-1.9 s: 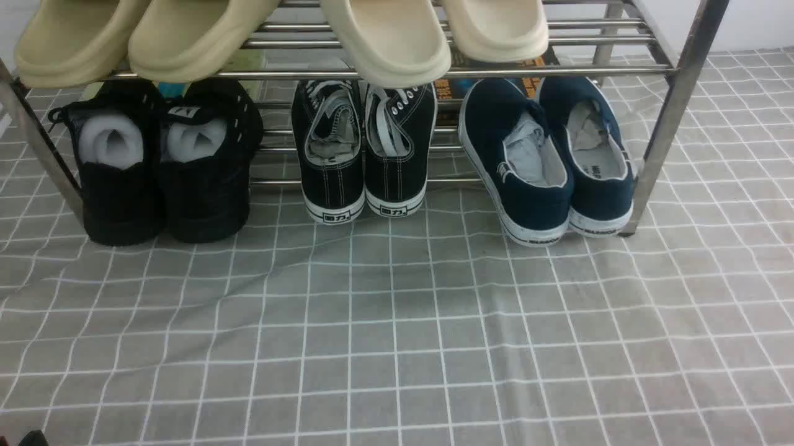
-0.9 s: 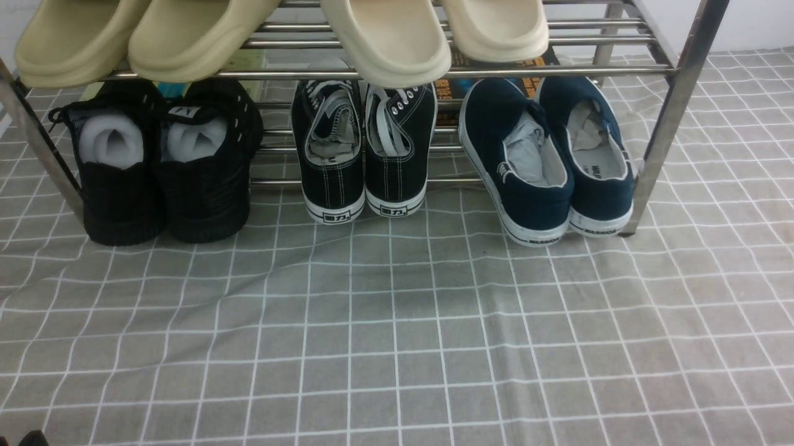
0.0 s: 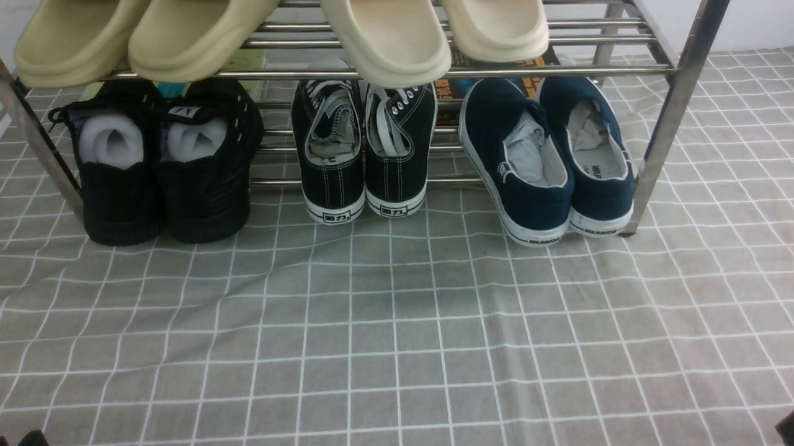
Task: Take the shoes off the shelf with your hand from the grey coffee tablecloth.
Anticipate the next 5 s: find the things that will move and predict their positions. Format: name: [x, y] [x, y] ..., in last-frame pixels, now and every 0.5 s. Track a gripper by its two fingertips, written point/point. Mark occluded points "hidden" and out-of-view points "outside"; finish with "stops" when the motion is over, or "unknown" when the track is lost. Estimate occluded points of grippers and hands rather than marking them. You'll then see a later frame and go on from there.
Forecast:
navy slip-on shoe: [516, 161] [516, 161] [516, 161] [516, 161] [517, 161] [535, 159] [576, 175] [569, 281] [529, 289] [486, 308] [486, 315]
robot's right gripper: [793, 435]/outside outside [640, 247]/[654, 245] [503, 166]/[542, 148] [490, 191]/[511, 181] [516, 174]/[519, 172] [554, 180]/[558, 178] [537, 318]/[542, 316] [498, 306]/[502, 305] [454, 321]/[475, 314] [510, 214]/[559, 190]

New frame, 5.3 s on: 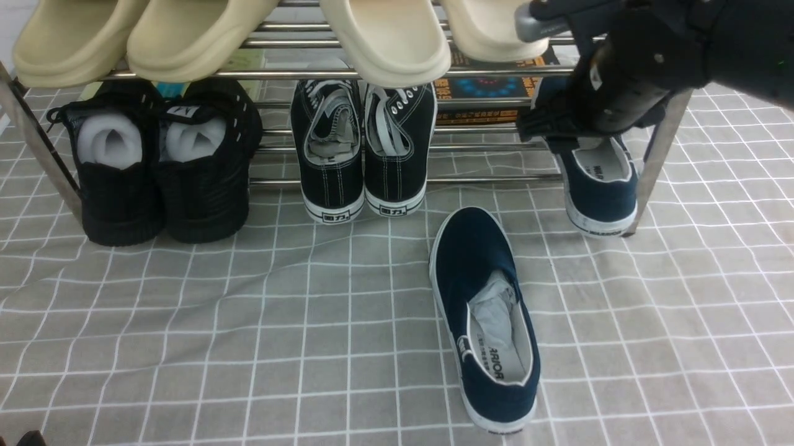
navy slip-on shoe: [588, 155] [588, 156] [611, 215] [633, 274] [605, 288] [574, 301] [568, 304] stops
robot's right gripper: [554, 138]/[605, 123] [565, 180]/[577, 176] [656, 253]/[659, 252] [627, 312]/[630, 312] [579, 307]/[583, 307] [538, 321]/[557, 318] [645, 286]/[666, 277] [784, 278]/[784, 278] outside outside outside

